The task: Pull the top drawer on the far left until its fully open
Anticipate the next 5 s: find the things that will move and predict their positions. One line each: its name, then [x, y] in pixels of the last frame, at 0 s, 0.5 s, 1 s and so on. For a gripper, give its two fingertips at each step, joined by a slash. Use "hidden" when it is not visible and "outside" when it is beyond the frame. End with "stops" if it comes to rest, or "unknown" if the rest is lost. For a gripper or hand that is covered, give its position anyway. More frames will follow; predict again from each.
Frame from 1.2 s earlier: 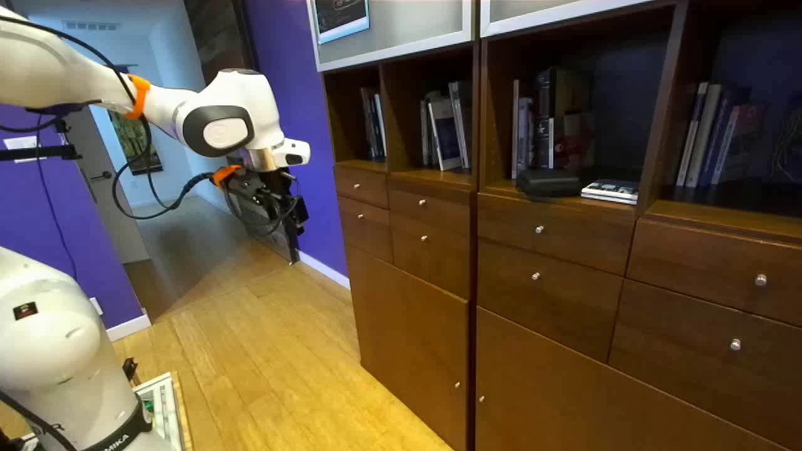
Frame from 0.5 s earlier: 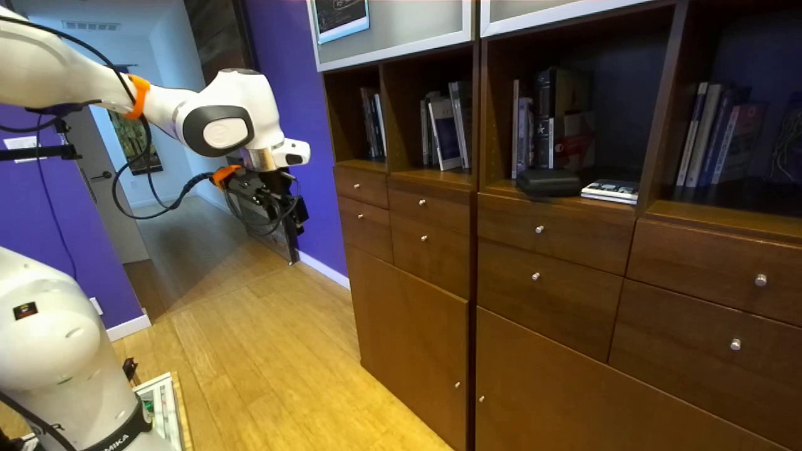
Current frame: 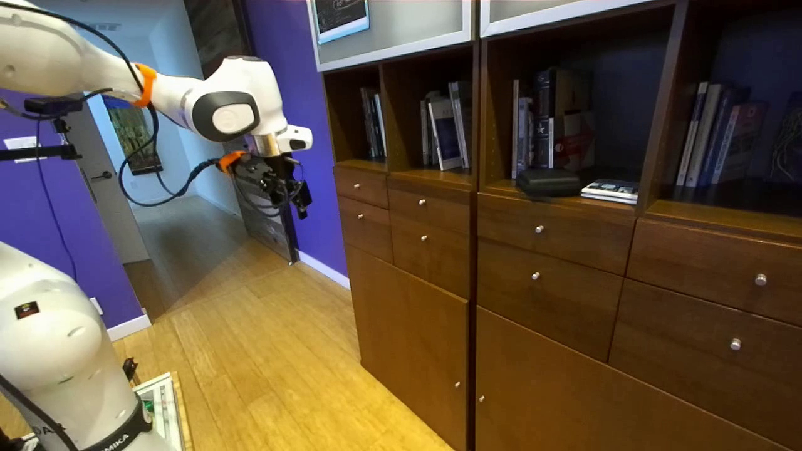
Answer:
gripper: [304, 217]/[280, 207] [303, 197]/[284, 186] [321, 196]/[310, 184] [333, 194]/[322, 185] [334, 193]/[323, 183] [343, 188]/[331, 179] [352, 188]/[339, 179] [358, 191]/[347, 182] [359, 188]/[354, 184] [356, 186]/[354, 185] [343, 189]/[342, 188]

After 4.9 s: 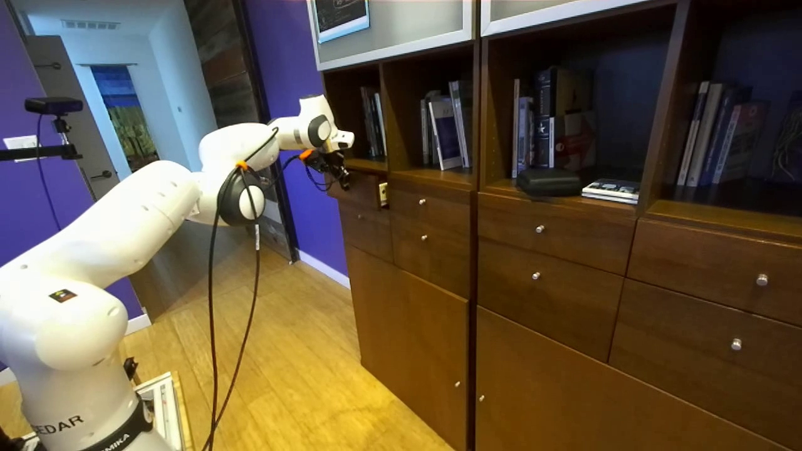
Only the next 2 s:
small brown wooden drawer: [358, 188] [353, 191] [346, 193] [339, 195] [337, 195]
gripper: [346, 188]/[345, 187] [338, 190]/[336, 189] [326, 193]/[325, 192] [313, 196]/[306, 194] [287, 181]/[277, 176]

